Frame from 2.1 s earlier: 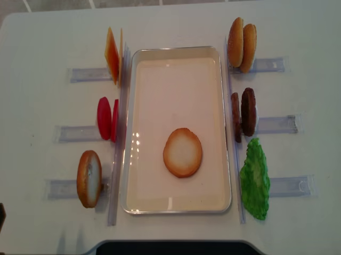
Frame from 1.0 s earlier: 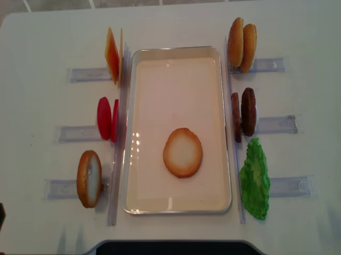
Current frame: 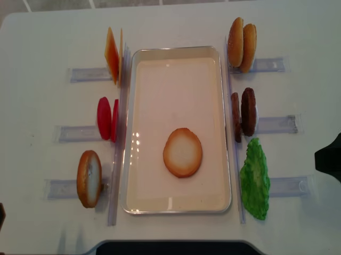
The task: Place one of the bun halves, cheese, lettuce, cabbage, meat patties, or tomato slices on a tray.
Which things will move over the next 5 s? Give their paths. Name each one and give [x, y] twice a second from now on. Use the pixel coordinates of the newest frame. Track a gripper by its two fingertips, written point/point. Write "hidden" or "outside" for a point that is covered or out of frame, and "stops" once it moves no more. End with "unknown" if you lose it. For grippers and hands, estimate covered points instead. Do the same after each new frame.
green lettuce leaf: [256, 175] [256, 175] [256, 175] [256, 175] [256, 175] [257, 171] [253, 165] [208, 172] [154, 181] [142, 160] [151, 152]
right gripper: [316, 161]/[321, 164] [266, 173]/[285, 183] [240, 165]/[262, 177] [235, 164]/[257, 175] [235, 164]/[250, 169] [239, 160]/[247, 162] [238, 154]/[246, 155] [200, 163]/[207, 164] [154, 167]/[159, 170] [152, 139]/[154, 142] [158, 132]/[161, 135]

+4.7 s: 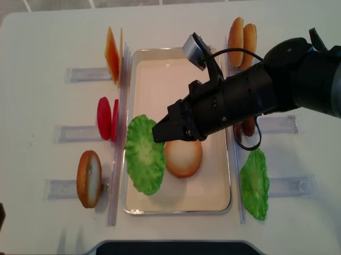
green lettuce leaf: [145, 155] [154, 151] [162, 149] [168, 153] [170, 152] [175, 148] [177, 152] [179, 151] [183, 154] stops
right gripper: [154, 134]/[157, 137] [161, 131]/[164, 134] [167, 131]/[170, 134] [171, 135]/[175, 138] [174, 134]/[177, 136] [180, 130]/[183, 132] [183, 133]/[186, 135] [183, 132]/[188, 134] [184, 125]/[206, 127] [219, 116]/[242, 120] [284, 106]/[297, 111]

